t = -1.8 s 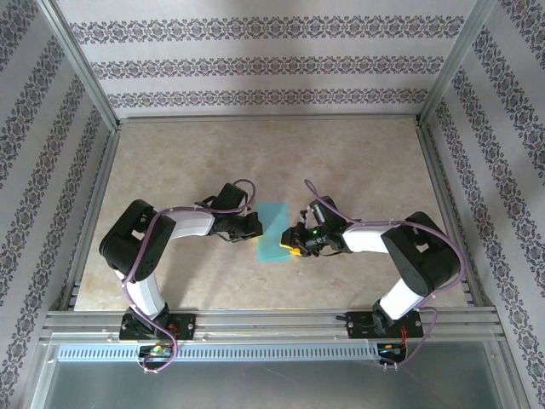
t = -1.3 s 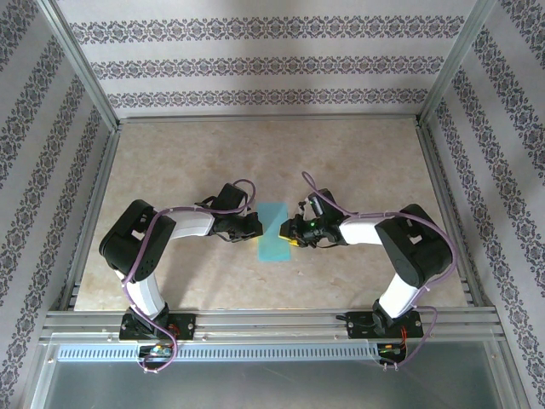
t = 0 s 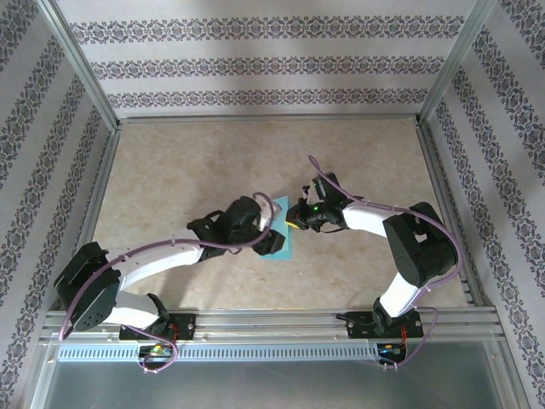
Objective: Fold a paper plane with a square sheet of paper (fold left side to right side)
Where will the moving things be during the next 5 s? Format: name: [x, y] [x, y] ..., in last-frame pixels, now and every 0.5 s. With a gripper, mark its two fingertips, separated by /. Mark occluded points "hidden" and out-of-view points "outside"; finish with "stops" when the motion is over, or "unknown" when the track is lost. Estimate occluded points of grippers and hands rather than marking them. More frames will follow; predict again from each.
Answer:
robot's left gripper: [272, 233]/[282, 240] [282, 241]/[295, 259] [286, 247]/[289, 254] [288, 249]/[289, 250] [283, 247]/[283, 248] [282, 248]/[282, 248] [283, 246]/[283, 247] [282, 247]/[282, 247] [281, 246]/[282, 247] [280, 246]/[280, 246] [276, 245]/[276, 245]
robot's right gripper: [285, 221]/[286, 221] [287, 223]/[287, 224] [287, 224]/[288, 224] [289, 221]/[292, 223] [307, 200]/[319, 209] [314, 217]/[329, 225] [310, 222]/[325, 229] [299, 237]/[310, 242] [285, 252]/[291, 255] [287, 258]/[288, 258] [287, 258]/[287, 258]

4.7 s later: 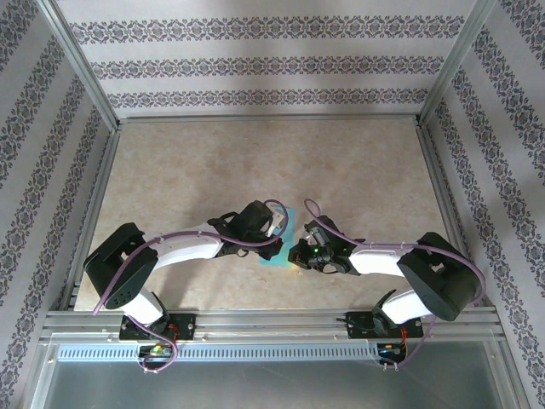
robot's left gripper: [280, 246]/[280, 246] [274, 245]/[274, 245] [272, 243]/[272, 243] [269, 242]/[269, 243] [268, 242]/[268, 242] [266, 240]/[267, 241] stops
robot's right gripper: [288, 259]/[288, 259] [287, 258]/[287, 258] [287, 258]/[288, 258] [287, 258]/[288, 259] [287, 258]/[288, 259] [287, 258]/[288, 259] [287, 258]/[288, 259] [287, 258]/[288, 259] [287, 258]/[288, 259] [287, 258]/[287, 258] [278, 242]/[278, 242]

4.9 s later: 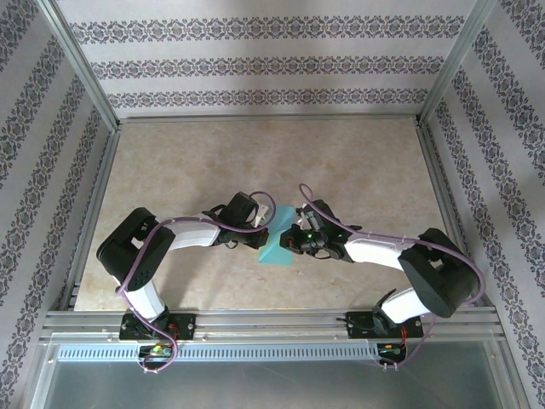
robot's left gripper: [266, 239]/[266, 239] [266, 238]/[267, 238] [266, 238]/[267, 238] [266, 238]/[268, 239] [259, 225]/[264, 227] [266, 247]/[266, 247] [268, 255]/[269, 255] stops

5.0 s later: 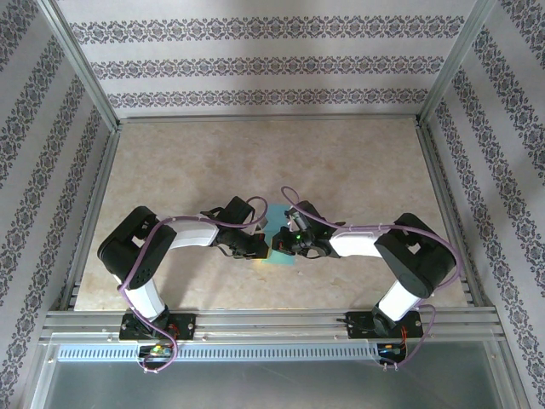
robot's left gripper: [267, 258]/[268, 258] [267, 258]/[268, 258] [268, 258]/[269, 258] [269, 257]/[269, 257] [269, 257]/[269, 257] [269, 256]/[269, 256] [275, 249]/[275, 249] [274, 250]/[274, 250] [274, 250]/[274, 250] [274, 250]/[274, 250] [270, 252]/[270, 252]
robot's right gripper: [272, 246]/[273, 246] [278, 243]/[278, 243] [290, 234]/[290, 234] [299, 224]/[300, 224] [281, 238]/[281, 239] [284, 239]/[284, 239] [283, 239]/[284, 239] [283, 239]/[284, 239] [284, 237]/[284, 237] [279, 240]/[279, 240] [280, 242]/[280, 242]

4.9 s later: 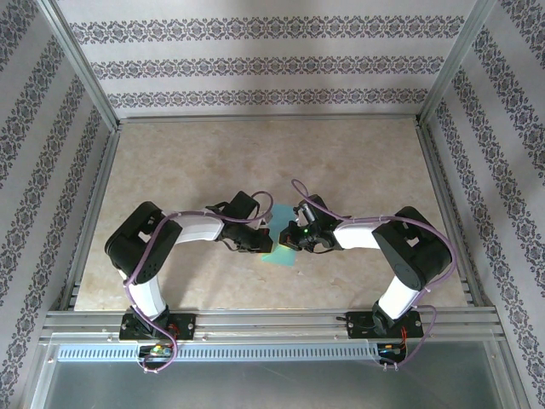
robot's left gripper: [271, 252]/[271, 252] [270, 251]/[270, 251] [271, 258]/[271, 258] [270, 258]/[270, 258] [268, 259]/[268, 259] [259, 262]/[259, 262] [267, 253]/[267, 253] stops

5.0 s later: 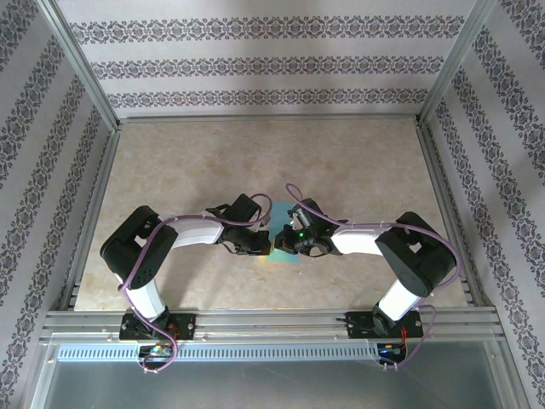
light blue paper: [284, 232] [284, 232] [285, 232] [284, 232] [284, 232] [284, 232] [284, 232] [284, 230] [284, 228] [295, 198] [307, 159]
robot's left gripper: [268, 253]/[269, 253] [268, 253]/[268, 253] [268, 253]/[268, 253] [268, 252]/[269, 252] [264, 226]/[271, 225] [269, 233]/[276, 232] [272, 232]/[273, 232] [271, 223]/[271, 223] [270, 222]/[271, 222] [249, 205]/[261, 201] [260, 178]/[263, 170]
robot's right gripper: [274, 246]/[275, 246] [274, 247]/[274, 247] [284, 239]/[285, 240] [309, 222]/[309, 222] [309, 218]/[321, 225] [304, 220]/[320, 230] [303, 221]/[318, 230] [289, 229]/[301, 235] [278, 226]/[284, 230] [289, 205]/[289, 205] [304, 163]/[304, 163]

